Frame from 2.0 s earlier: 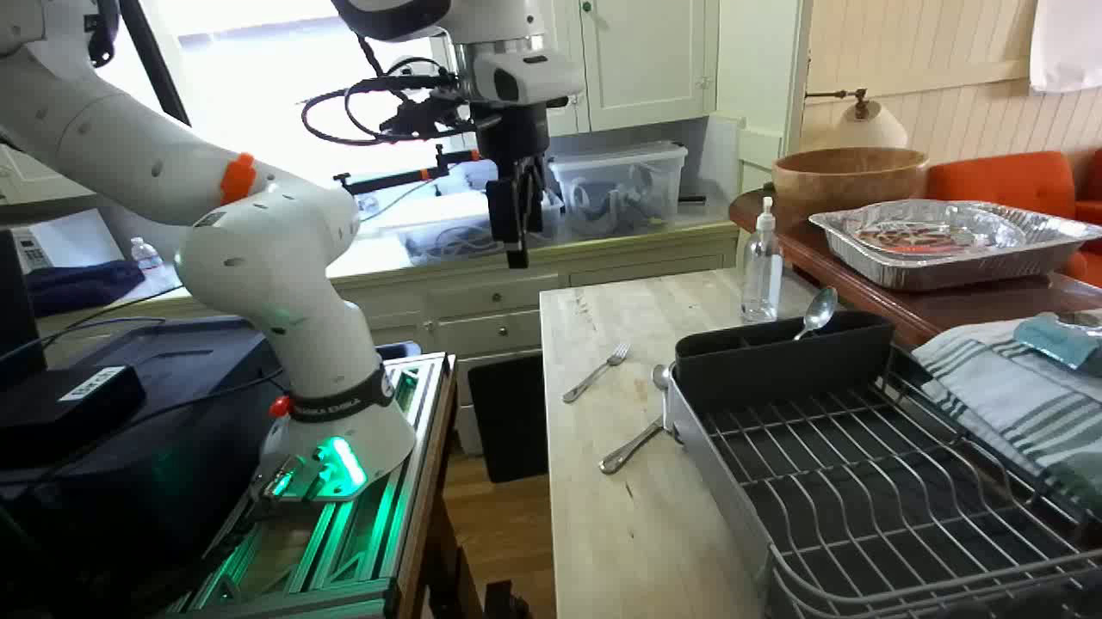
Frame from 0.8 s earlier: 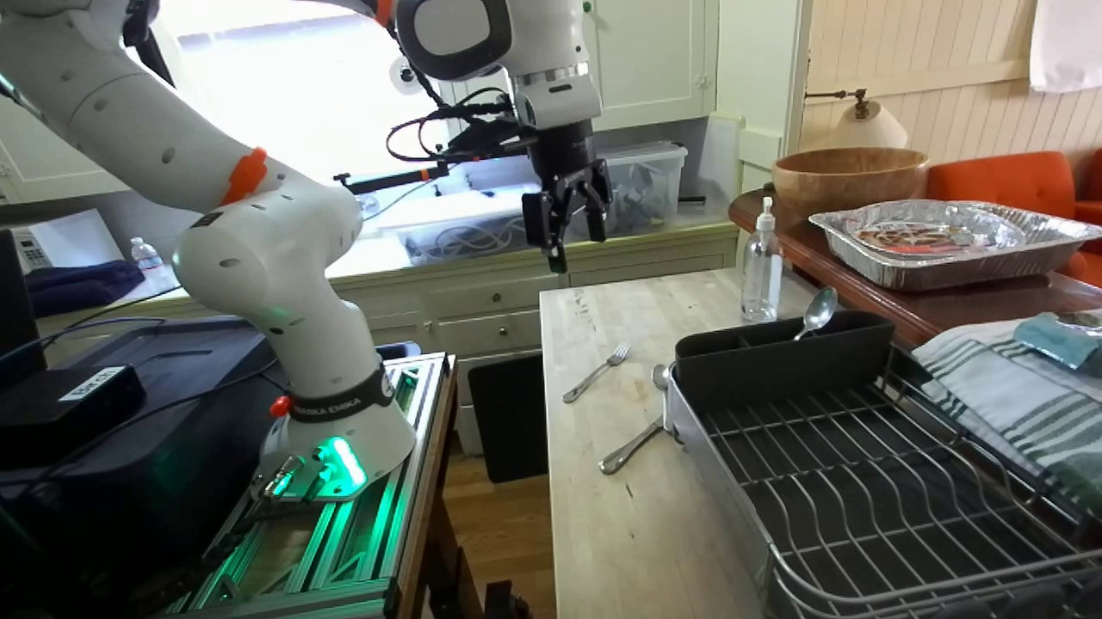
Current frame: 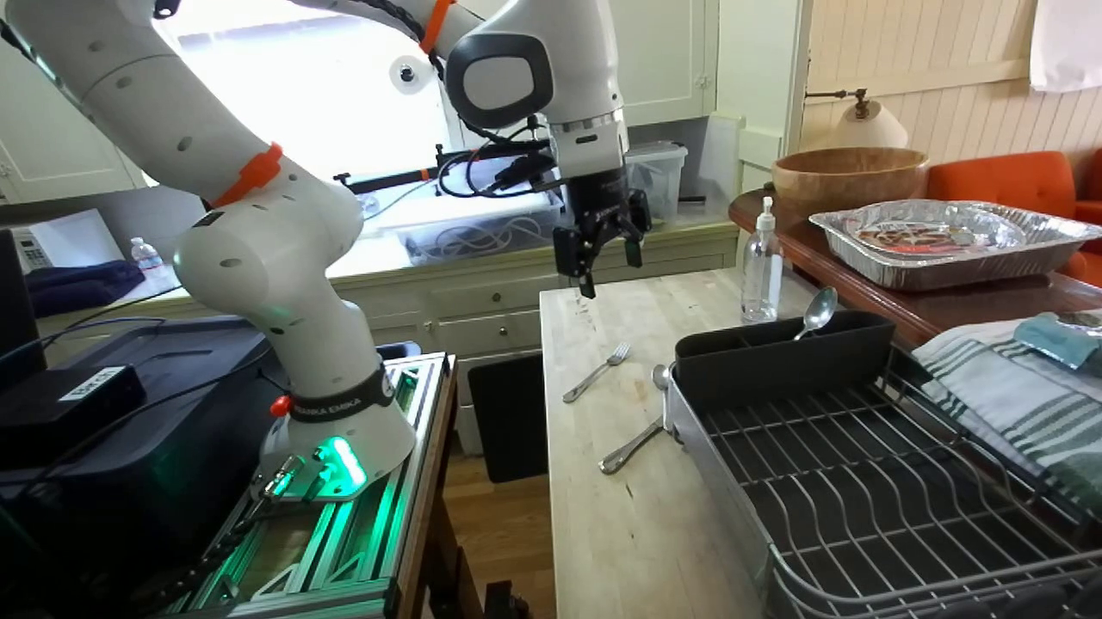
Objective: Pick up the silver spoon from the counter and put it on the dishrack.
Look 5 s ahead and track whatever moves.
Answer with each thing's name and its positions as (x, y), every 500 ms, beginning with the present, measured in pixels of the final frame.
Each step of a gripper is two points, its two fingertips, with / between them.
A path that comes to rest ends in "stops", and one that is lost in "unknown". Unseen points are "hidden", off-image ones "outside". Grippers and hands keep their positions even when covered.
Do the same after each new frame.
silver spoon: (665, 395) (665, 395) (665, 395) (665, 395) (665, 395) (665, 395) (666, 396) (670, 398) (672, 395) (677, 364) (680, 327)
gripper: (591, 298)/(633, 269) (589, 325)/(640, 302) (613, 351)/(662, 328) (625, 369)/(670, 344) (633, 382)/(676, 357) (642, 395)/(681, 373) (652, 403)/(677, 389) (664, 398)/(668, 396) (666, 391)/(670, 389) (668, 359)/(672, 356) (668, 324)/(671, 321)

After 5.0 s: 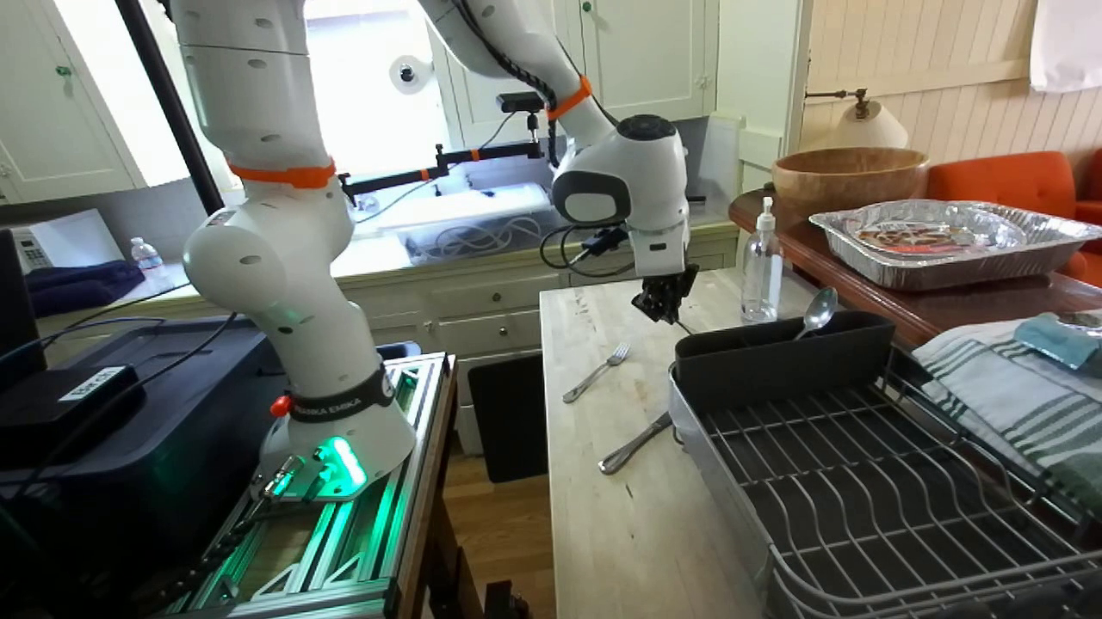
silver spoon: (680, 327) (685, 298) (689, 279) (697, 272) (708, 272) (719, 281) (733, 292) (747, 318) hidden hidden hidden
gripper: (668, 324)/(671, 321) (669, 294)/(673, 291) (669, 272)/(673, 268) (674, 261)/(679, 257) (684, 255)/(690, 252) (696, 256)/(701, 253) (713, 263)/(720, 260) (727, 269)/(733, 266) (736, 283)/(743, 280) (741, 297)/(748, 295) (743, 309)/(749, 307)

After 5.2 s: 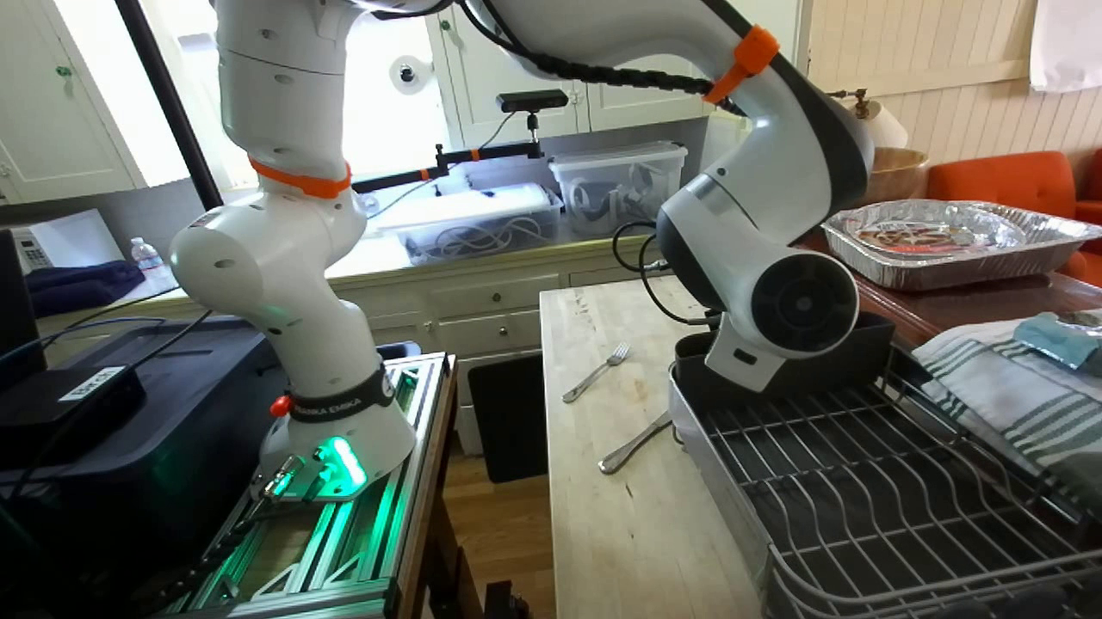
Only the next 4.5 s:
gripper: (743, 311)/(750, 309) (742, 313)/(757, 308) (729, 319)/(780, 304) (729, 323)/(790, 303) (696, 307)/(753, 284) (666, 291)/(712, 265) (657, 278)/(690, 251) (652, 272)/(671, 246) (647, 270)/(654, 244) (644, 270)/(647, 247)

